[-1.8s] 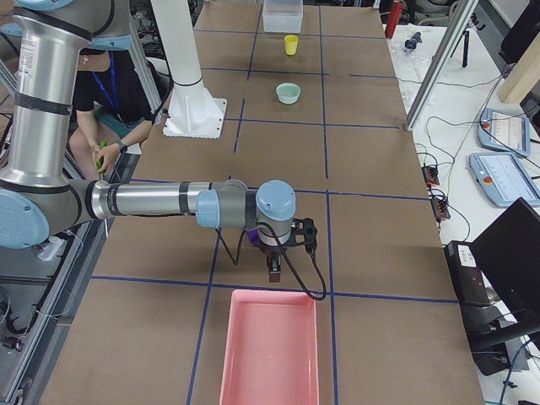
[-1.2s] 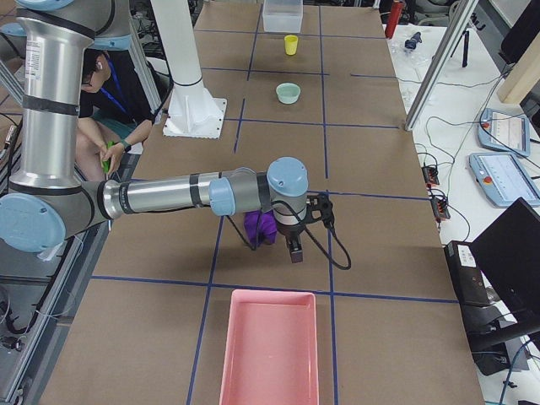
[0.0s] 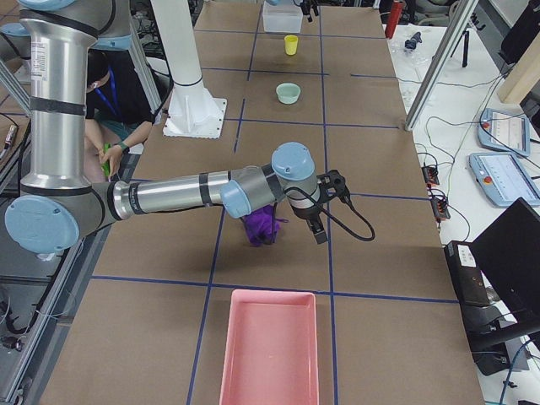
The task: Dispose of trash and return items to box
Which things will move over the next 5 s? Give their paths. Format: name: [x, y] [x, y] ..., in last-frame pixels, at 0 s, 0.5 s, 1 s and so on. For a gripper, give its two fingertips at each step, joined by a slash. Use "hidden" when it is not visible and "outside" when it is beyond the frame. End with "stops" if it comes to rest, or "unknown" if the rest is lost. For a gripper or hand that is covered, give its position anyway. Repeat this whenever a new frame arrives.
yellow cup: [291, 45] [291, 45] [291, 45] [292, 46] [293, 32] [294, 19] [294, 11] [294, 4] [292, 5] [291, 11] [291, 18]
right gripper: [310, 22]/[317, 15] [300, 30]/[303, 25] [296, 35]/[299, 31] [294, 39]/[295, 35] [295, 26]/[296, 23] [296, 13]/[297, 10] outside outside outside outside outside

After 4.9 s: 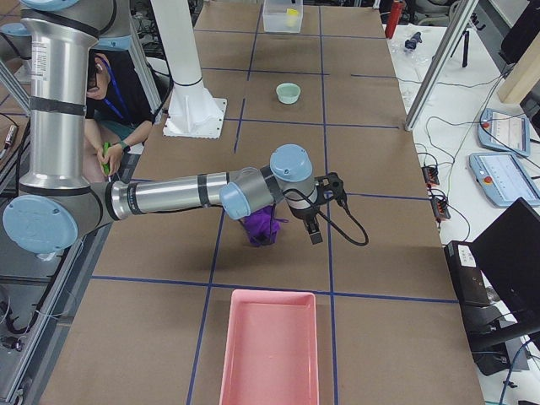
purple cloth: [262, 225] [262, 225] [262, 225] [262, 225] [263, 228] [270, 247] [276, 265] [282, 284] [285, 308] [287, 331] [289, 345]
left gripper: [317, 243]/[316, 238] [300, 236]/[298, 227] [284, 228]/[280, 217] [275, 226]/[273, 217] [269, 226]/[269, 219] [282, 241]/[280, 235] [295, 256]/[290, 251] [307, 269]/[301, 264] [314, 273]/[310, 267] [321, 276]/[319, 269] [325, 278]/[323, 270]

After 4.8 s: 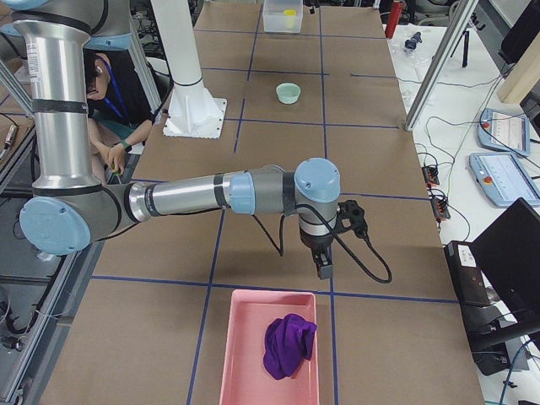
mint green bowl: [288, 93] [288, 93] [288, 93] [288, 93] [295, 73] [303, 54] [310, 34] [314, 6] [299, 1] [280, 1] [278, 7]
right gripper: [311, 13]/[318, 8] [303, 38]/[308, 33] [295, 63]/[297, 58] [286, 87]/[287, 84] [295, 68]/[295, 64] [303, 47]/[304, 43] [312, 27]/[313, 23] outside outside outside outside

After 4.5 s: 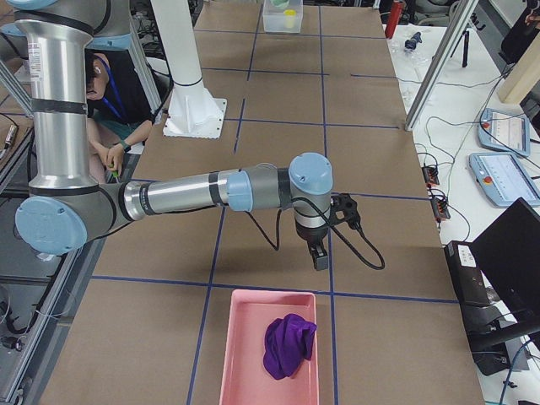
mint green bowl: [279, 1] [278, 7] [277, 13] stops
left gripper: [321, 269]/[321, 262] [322, 269]/[321, 261] [322, 268]/[321, 261] [312, 264]/[312, 257] [303, 260]/[302, 254] [300, 261]/[299, 255] [298, 262]/[297, 257] [296, 264]/[296, 258] stops

